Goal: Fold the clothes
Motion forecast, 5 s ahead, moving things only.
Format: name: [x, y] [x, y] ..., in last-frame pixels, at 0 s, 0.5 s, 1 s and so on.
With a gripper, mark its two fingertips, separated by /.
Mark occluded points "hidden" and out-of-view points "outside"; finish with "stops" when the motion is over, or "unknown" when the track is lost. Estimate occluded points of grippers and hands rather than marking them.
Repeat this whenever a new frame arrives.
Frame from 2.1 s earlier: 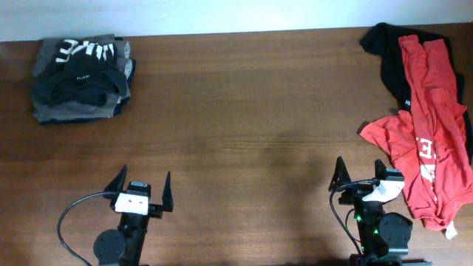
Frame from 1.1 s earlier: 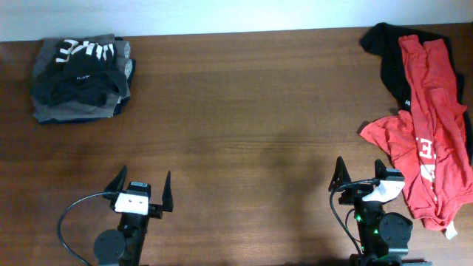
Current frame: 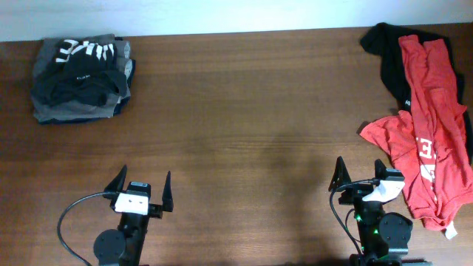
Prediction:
robot's left gripper: [127, 166]/[168, 172] [128, 166]/[168, 172] [129, 168]/[167, 171] [132, 168]/[168, 170] [130, 161]/[166, 161] [135, 127]/[169, 124] [180, 69]/[215, 77] [209, 84]/[239, 96] [210, 85]/[239, 97] [207, 84]/[237, 97] [207, 81]/[237, 94]
robot's right gripper: [341, 159]/[377, 161] [341, 159]/[377, 161] [341, 159]/[377, 162] [349, 153]/[384, 158] [350, 138]/[385, 145] [351, 123]/[389, 132] [370, 99]/[409, 111] [398, 110]/[426, 132] [387, 128]/[408, 145] [390, 136]/[392, 137] [383, 136]/[383, 136]

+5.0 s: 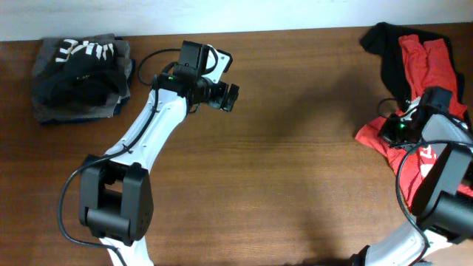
red T-shirt: [431, 137] [397, 128] [356, 121] [330, 117] [325, 120] [325, 120] [325, 120] [321, 118] [301, 108] [282, 99] [261, 93]
black garment with small white logo: [420, 87] [415, 88] [402, 91] [389, 95] [389, 95] [389, 95] [388, 95] [388, 96] [386, 96] stops
robot's left gripper: [207, 81]/[237, 94] [171, 68]/[204, 76] [133, 70]/[168, 73] [133, 70]/[168, 73] [134, 71]/[169, 73] [146, 70]/[181, 75] [152, 73]/[186, 78] [152, 71]/[186, 77] [139, 71]/[174, 74] [99, 86]/[135, 82] [94, 80]/[131, 77]
robot's right gripper: [383, 136]/[383, 136] [339, 94]/[340, 94] [276, 90]/[276, 90] [238, 95]/[251, 91] [347, 85]/[367, 92] [392, 109]/[406, 121] [394, 119]/[398, 122] [377, 93]/[377, 93] [267, 33]/[267, 33] [227, 35]/[227, 35] [185, 41]/[185, 41]

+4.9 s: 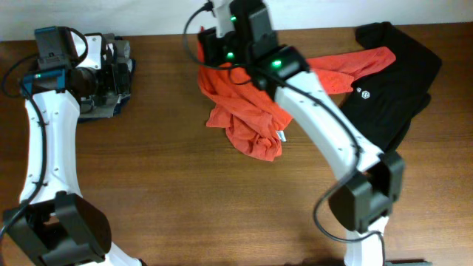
red T-shirt: [266, 92] [243, 99] [230, 103] [230, 103] [230, 103] [231, 103] [233, 104] [233, 104] [233, 104] [229, 106] [226, 102]
robot's left gripper: [95, 81]/[132, 78] [85, 82]/[122, 78] [99, 74]/[134, 74] [142, 77]/[162, 81] [167, 73]/[175, 81] [172, 73]/[172, 73] [178, 73]/[178, 73] [196, 74]/[204, 77] [212, 77]/[212, 77] [189, 54]/[189, 54] [168, 36]/[168, 36]
robot's right gripper: [195, 37]/[195, 37] [153, 53]/[154, 53] [172, 58]/[172, 58] [168, 70]/[168, 70] [168, 71]/[168, 71] [181, 64]/[181, 64] [240, 49]/[240, 49] [239, 53]/[240, 53] [239, 54]/[240, 54] [266, 52]/[275, 50] [294, 48]/[309, 47]

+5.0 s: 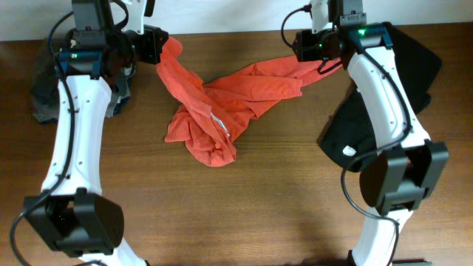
red T-shirt: [226, 102] [222, 100] [219, 101] [219, 101] [218, 101] [219, 98] [229, 86] [238, 73] [240, 102] [227, 130] [236, 117]
robot's left gripper: [168, 36]/[168, 36] [159, 34]/[159, 34] [153, 38]/[153, 38] [153, 40]/[153, 40] [153, 40]/[153, 40] [148, 40]/[148, 40] [122, 29]/[122, 29] [80, 7]/[80, 7] [9, 32]/[9, 32] [54, 13]/[54, 13] [104, 21]/[104, 21]
robot's right gripper: [294, 48]/[309, 47] [298, 80]/[312, 80] [294, 87]/[307, 88] [295, 87]/[298, 87] [290, 89]/[297, 89] [301, 86]/[301, 86] [367, 33]/[368, 33] [422, 22]/[423, 22] [448, 58]/[448, 58] [412, 59]/[412, 59] [365, 58]/[365, 59]

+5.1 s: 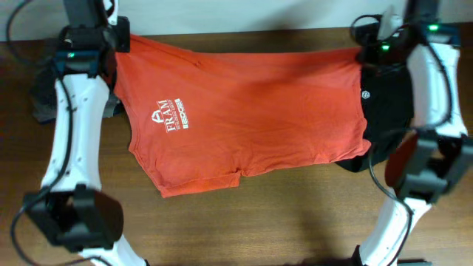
robot's left gripper: [109, 24]/[109, 24] [124, 36]/[124, 36] [126, 36]/[126, 36] [129, 36]/[129, 36] stops
robot's right gripper: [354, 58]/[355, 58] [333, 48]/[333, 48] [323, 41]/[331, 42] [329, 65]/[336, 66] [324, 67]/[331, 69] [322, 68]/[329, 69] [325, 71]/[325, 71] [326, 74]/[330, 74] [325, 73]/[329, 74] [327, 73]/[327, 73] [334, 59]/[334, 59]

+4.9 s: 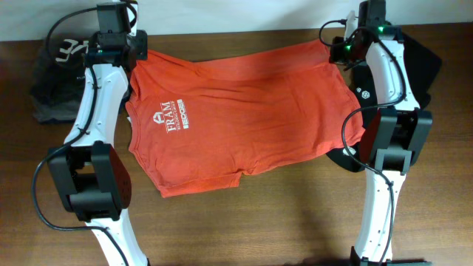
red T-shirt: [239, 113] [241, 116] [244, 122] [246, 124] stops
robot's left gripper: [129, 38]/[129, 38] [130, 47]/[130, 47] [134, 77]/[134, 77] [142, 101]/[142, 101] [140, 77]/[140, 77] [132, 60]/[132, 60] [138, 106]/[138, 106] [136, 123]/[136, 123] [122, 121]/[147, 121] [118, 120]/[151, 120] [122, 116]/[156, 108]
robot's right gripper: [333, 57]/[333, 57] [343, 67]/[343, 67] [352, 74]/[352, 74] [352, 78]/[352, 78] [353, 61]/[353, 61] [347, 46]/[348, 46] [345, 71]/[345, 71] [356, 87]/[356, 87] [352, 86]/[362, 89] [359, 89]/[371, 93] [412, 102]/[422, 114]

